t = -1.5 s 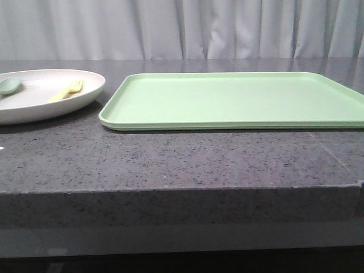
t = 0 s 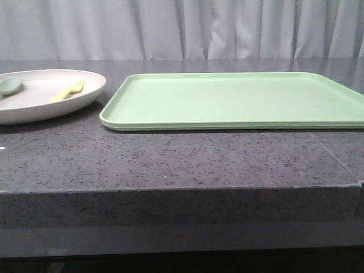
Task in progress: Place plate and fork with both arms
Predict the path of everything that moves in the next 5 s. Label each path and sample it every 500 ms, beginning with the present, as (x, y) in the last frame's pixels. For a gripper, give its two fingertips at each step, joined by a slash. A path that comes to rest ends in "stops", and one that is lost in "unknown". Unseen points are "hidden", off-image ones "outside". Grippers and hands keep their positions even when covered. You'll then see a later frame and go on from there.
pale pink plate: (32, 96) (32, 96) (32, 96) (32, 96) (32, 96) (32, 96) (33, 95) (36, 95) (42, 92) (92, 78) (163, 66)
yellow fork: (65, 93) (65, 93) (65, 93) (65, 93) (65, 93) (65, 93) (66, 93) (68, 92) (75, 91) (126, 75) (194, 68)
grey-green spoon: (3, 89) (3, 89) (3, 89) (3, 89) (3, 89) (3, 89) (4, 89) (5, 89) (11, 86) (57, 76) (126, 64)
robot's left gripper: outside outside outside outside outside outside outside outside outside (11, 95)/(12, 94) (91, 76)/(92, 75)

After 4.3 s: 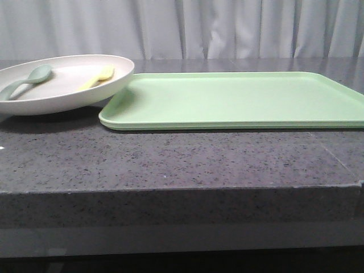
pale pink plate: (60, 84) (132, 71) (189, 75) (212, 82) (214, 81) (214, 85) stops
yellow fork: (95, 80) (164, 70) (217, 80) (238, 82) (241, 82) (241, 87) stops
grey-green spoon: (25, 82) (95, 69) (152, 72) (173, 81) (175, 83) stops
robot's left gripper: outside (60, 75)/(61, 74) (120, 82)/(121, 81) (149, 95)/(150, 94) (152, 99)/(153, 98) (146, 101)/(160, 91) (128, 43)/(153, 27) outside outside outside outside

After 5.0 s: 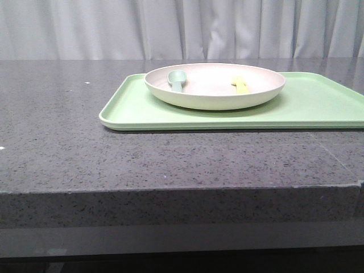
yellow fork: (241, 88) (241, 88) (241, 88) (242, 87) (242, 87) (242, 87) (240, 80) (234, 63) (274, 77) (314, 91) (330, 98)
robot's right gripper: outside outside (264, 21)/(312, 19) (241, 57)/(281, 55) (241, 75)/(268, 74) (244, 88)/(261, 88) (245, 88)/(257, 88) (238, 62)/(249, 63) (304, 18)/(317, 19) (343, 79)/(356, 79) (330, 93)/(354, 93)

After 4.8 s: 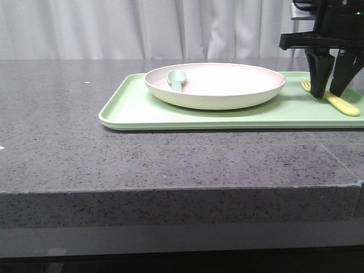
robot's right gripper: (332, 96)/(350, 96) (334, 46)/(359, 46) outside outside outside outside stops

